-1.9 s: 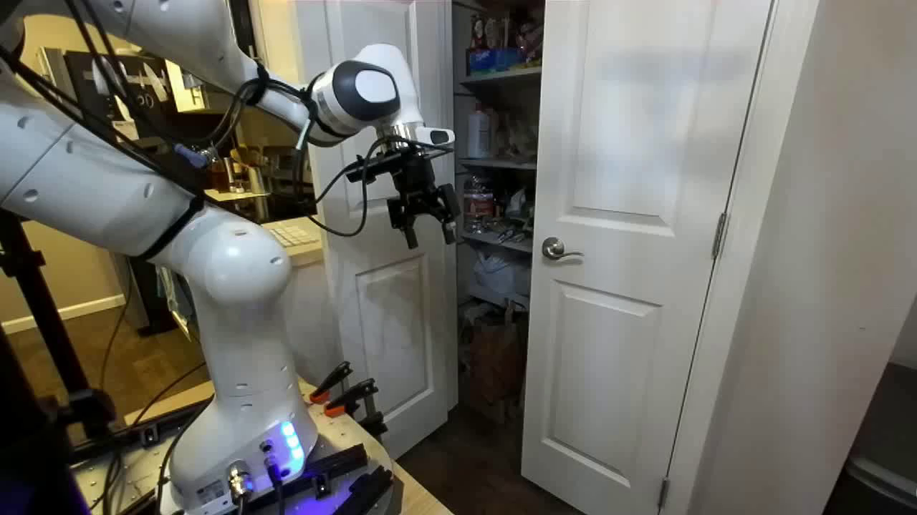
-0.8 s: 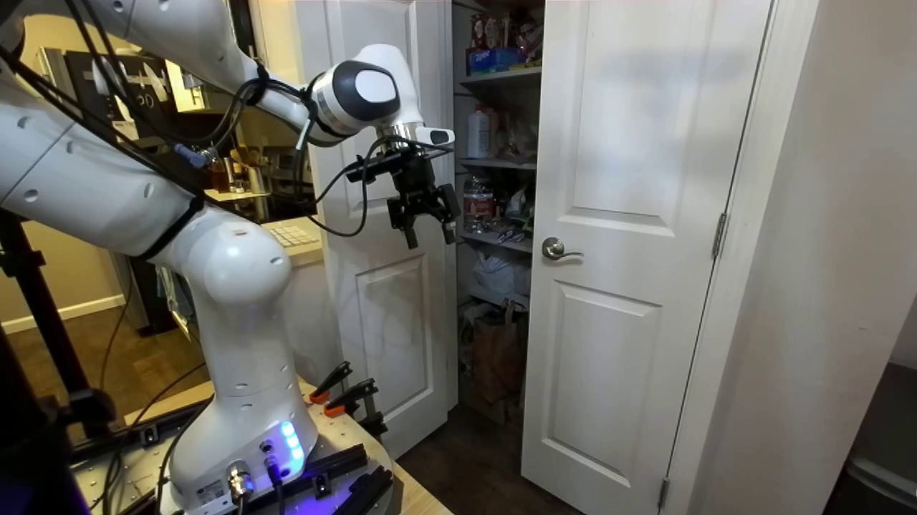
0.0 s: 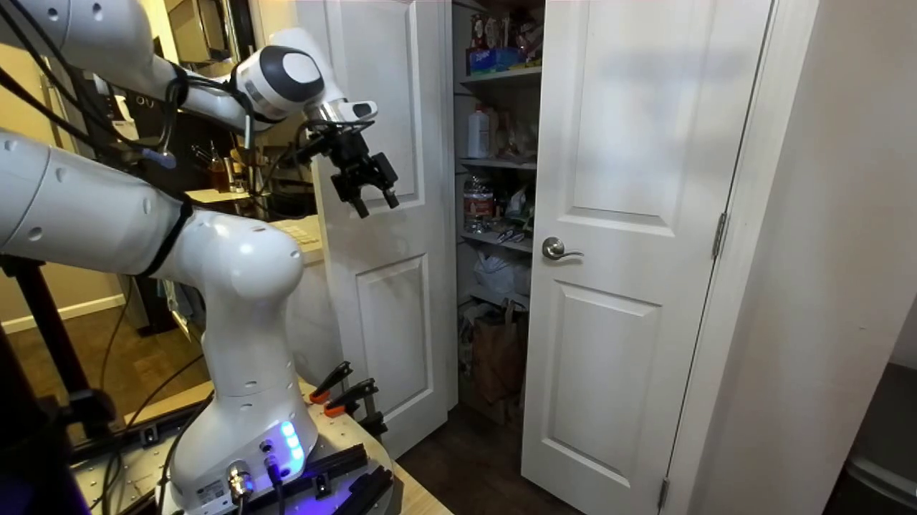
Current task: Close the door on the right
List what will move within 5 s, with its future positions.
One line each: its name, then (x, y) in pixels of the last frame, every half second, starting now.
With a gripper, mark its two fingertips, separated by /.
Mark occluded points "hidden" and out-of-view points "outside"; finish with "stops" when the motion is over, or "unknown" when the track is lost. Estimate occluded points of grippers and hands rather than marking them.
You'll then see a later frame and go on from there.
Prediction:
gripper: (395, 208)/(368, 217) (377, 203)/(355, 216) (359, 189)/(333, 196) (338, 191)/(310, 189) (338, 191)/(310, 185) (339, 193)/(310, 187) (339, 195)/(310, 188) (325, 175)/(298, 167) (308, 156)/(282, 150) (306, 141)/(281, 139) (306, 134)/(282, 134)

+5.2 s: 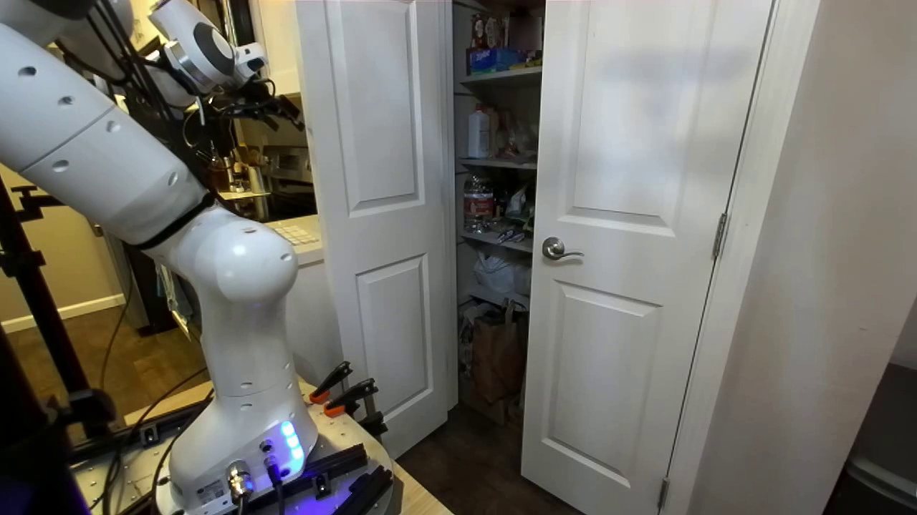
white panelled door: (385, 222) (385, 222) (385, 222) (387, 222) (389, 223) (391, 223) (391, 223) (393, 224) (400, 225) (407, 226) (409, 227)
gripper: (302, 129)/(278, 129) (292, 115)/(267, 114) (302, 114)/(279, 115) (311, 114)/(289, 117) (314, 100)/(297, 111) (317, 92)/(304, 110) (318, 92)/(308, 112) (332, 93)/(324, 115) (345, 82)/(342, 110) (352, 78)/(350, 110) (358, 95)/(354, 124)

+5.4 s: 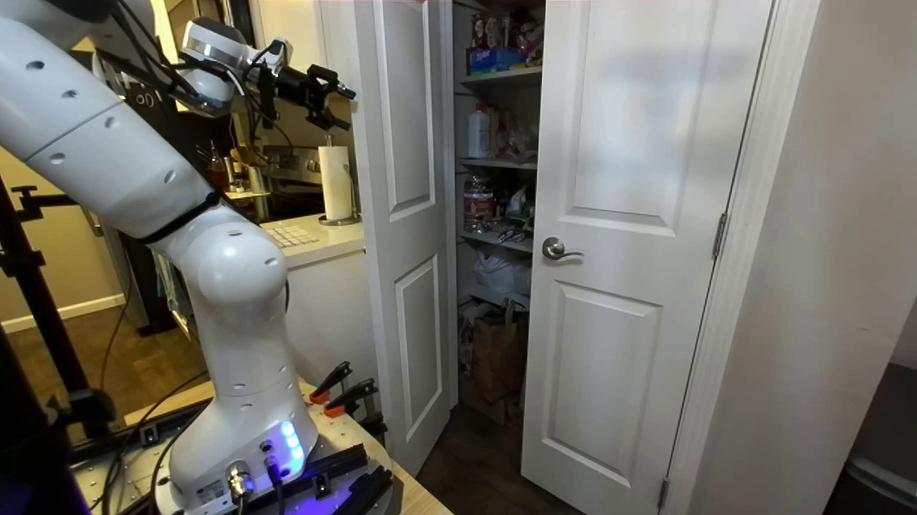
white panelled door: (410, 227) (418, 230) (426, 234) (441, 239) (452, 241) (454, 242) (457, 242) (466, 238) (475, 233) (480, 229) (482, 227)
gripper: (355, 96)/(351, 125) (378, 97)/(373, 126) (404, 104)/(397, 131) (436, 107)/(426, 134) (451, 110)/(441, 136) (450, 110)/(440, 136) (468, 94)/(460, 124) (493, 86)/(484, 117) (508, 101)/(496, 128) (521, 102)/(508, 128) (523, 104)/(511, 130)

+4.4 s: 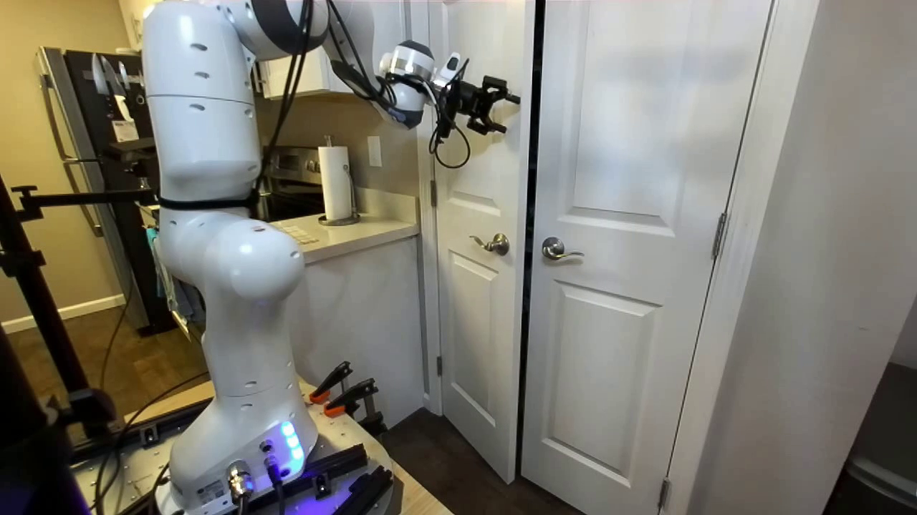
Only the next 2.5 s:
gripper: (519, 102)/(507, 128) (522, 104)/(510, 130) (536, 103)/(523, 129) (539, 111)/(525, 136) (503, 128)/(488, 145) unknown

